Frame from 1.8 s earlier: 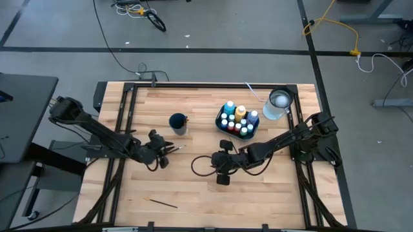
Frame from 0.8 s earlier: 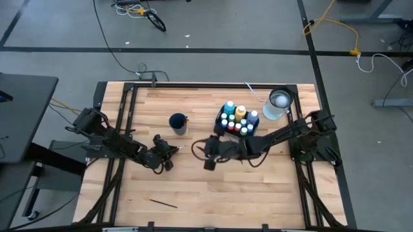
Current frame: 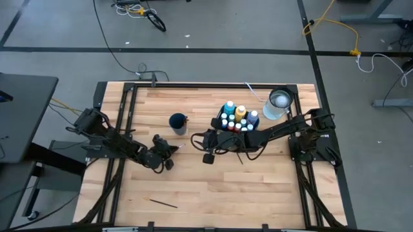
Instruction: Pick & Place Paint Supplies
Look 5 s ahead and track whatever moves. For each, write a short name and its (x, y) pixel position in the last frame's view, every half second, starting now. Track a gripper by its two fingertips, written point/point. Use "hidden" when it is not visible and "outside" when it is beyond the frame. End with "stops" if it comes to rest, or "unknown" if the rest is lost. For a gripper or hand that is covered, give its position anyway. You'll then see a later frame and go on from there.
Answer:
paintbrush with silver ferrule: (171, 150) (173, 153) (173, 153) (176, 153) (181, 153) (184, 153) (185, 154) (186, 154) (190, 156) (193, 157) (194, 158)
robot's left gripper: (177, 147)/(178, 148) (180, 152)/(180, 152) (180, 152)/(181, 153) (182, 152)/(183, 153) (183, 152)/(183, 153) (185, 153)/(185, 153) (185, 153)/(186, 154) (186, 153)/(186, 155) (193, 156)/(194, 162) (197, 157)/(198, 163) (197, 158)/(197, 159)
robot's right gripper: (195, 140)/(196, 135) (196, 153)/(196, 147) (191, 154)/(191, 149) (190, 153)/(190, 146) (189, 155)/(189, 151) (189, 154)/(189, 151) (190, 155)/(189, 153) (190, 155)/(190, 155) (194, 159)/(194, 159) (198, 159)/(198, 158) (199, 159)/(198, 158)

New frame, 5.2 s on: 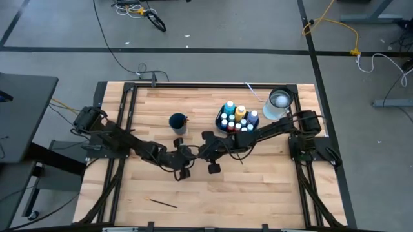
paintbrush with silver ferrule: (193, 158) (179, 153) (172, 147) (172, 143) (172, 143) (172, 143) (172, 143) (175, 133) (178, 117) stops
robot's left gripper: (196, 157)/(196, 158) (188, 152)/(189, 153) (182, 140)/(182, 142) (181, 136)/(181, 137) (181, 136)/(181, 137) (181, 136)/(181, 137) (182, 137)/(182, 138) (179, 130)/(180, 131) (181, 110)/(182, 110) (186, 109)/(186, 110) (185, 109)/(187, 110)
robot's right gripper: (198, 158)/(198, 156) (214, 154)/(215, 146) (240, 161)/(241, 153) (238, 157)/(240, 151) (241, 158)/(241, 157) (242, 169)/(242, 163) (241, 168)/(242, 166) (239, 167)/(241, 161) (235, 170)/(235, 164) (233, 171)/(233, 166) (234, 170)/(234, 169)

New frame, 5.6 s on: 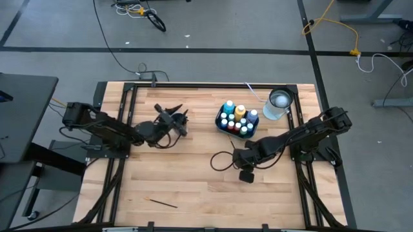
thin dark paintbrush: (236, 150) (236, 150) (236, 150) (235, 150) (233, 156) (232, 164) (226, 172) (220, 172) (218, 172) (217, 170) (213, 171)
robot's left gripper: (183, 105)/(188, 110) (174, 102)/(181, 108) (174, 104)/(181, 110) (174, 103)/(181, 109) (171, 102)/(179, 108) (175, 114)/(182, 121) (188, 153)/(189, 162) (193, 161)/(194, 168) (201, 168)/(202, 176) (199, 169)/(199, 172) (199, 172)/(199, 172)
robot's right gripper: (242, 167)/(242, 165) (244, 167)/(247, 160) (241, 163)/(245, 157) (241, 160)/(243, 157) (244, 163)/(244, 162) (245, 166)/(245, 165) (236, 173)/(236, 173) (226, 172)/(226, 172) (225, 172)/(225, 172) (225, 172)/(225, 172) (223, 171)/(223, 170)

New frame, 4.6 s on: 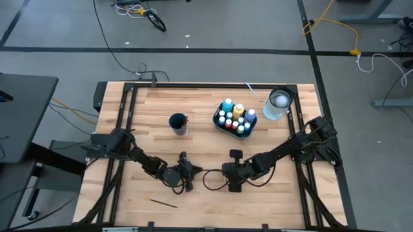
thin dark paintbrush: (217, 170) (212, 171) (206, 171) (206, 171) (206, 171) (204, 171) (202, 171) (200, 171) (194, 167) (184, 148) (174, 130)
robot's left gripper: (198, 170)/(198, 171) (199, 172)/(199, 172) (201, 174)/(201, 174) (204, 173)/(204, 173) (206, 172)/(206, 172) (204, 169)/(205, 174) (203, 167)/(204, 173) (203, 170)/(203, 171) (197, 169)/(197, 169) (178, 140)/(178, 140) (165, 110)/(165, 110)
robot's right gripper: (225, 172)/(225, 172) (220, 173)/(220, 170) (211, 173)/(211, 167) (212, 173)/(212, 169) (212, 171)/(212, 171) (212, 171)/(211, 171) (211, 171)/(211, 171) (211, 171)/(211, 170) (212, 173)/(212, 167) (214, 168)/(214, 161) (215, 168)/(214, 161)

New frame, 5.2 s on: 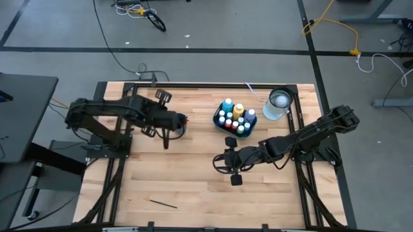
thin dark paintbrush: (170, 122) hidden hidden hidden (178, 122) stops
black paintbrush with gold tip: (161, 203) (161, 203) (161, 203) (161, 203) (161, 203) (161, 203) (161, 203) (161, 203) (161, 203) (166, 193) (178, 178)
robot's left gripper: (164, 110)/(164, 111) (164, 113)/(164, 114) (170, 115)/(170, 116) (183, 110)/(182, 116) (179, 132)/(178, 139) (175, 169)/(174, 175) (173, 192)/(171, 197) (173, 204)/(170, 209) (170, 203)/(169, 206) (174, 192)/(174, 193) (186, 179)/(186, 179)
robot's right gripper: (215, 168)/(214, 161) (215, 168)/(214, 161) (215, 168)/(214, 161) (215, 168)/(214, 161) (205, 164)/(204, 157) (201, 164)/(202, 154) (201, 158)/(201, 148) stops

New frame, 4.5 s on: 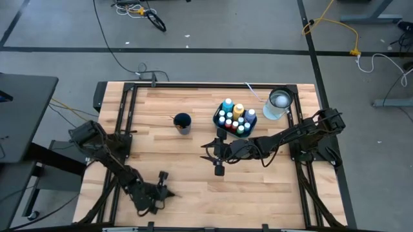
black paintbrush with gold tip: (166, 193) (178, 178) (183, 175) (184, 173) (185, 171) (185, 171) (185, 171) (185, 171) (185, 170) stops
robot's left gripper: (174, 192)/(174, 193) (186, 179)/(186, 179) (192, 176)/(192, 176) (193, 174)/(193, 174) (191, 171)/(191, 172) (191, 171)/(191, 172) (191, 172)/(191, 172) (192, 171)/(192, 171) (195, 171)/(195, 172) (186, 165)/(186, 167) (175, 168)/(176, 174)
robot's right gripper: (200, 156)/(201, 147) (200, 156)/(201, 147) (201, 168)/(201, 159) (202, 177)/(201, 168) (200, 173)/(200, 165) (202, 170)/(202, 169) (202, 171)/(202, 163) (194, 173)/(194, 165) (194, 171)/(194, 167) (194, 171)/(194, 170) (194, 170)/(194, 170)

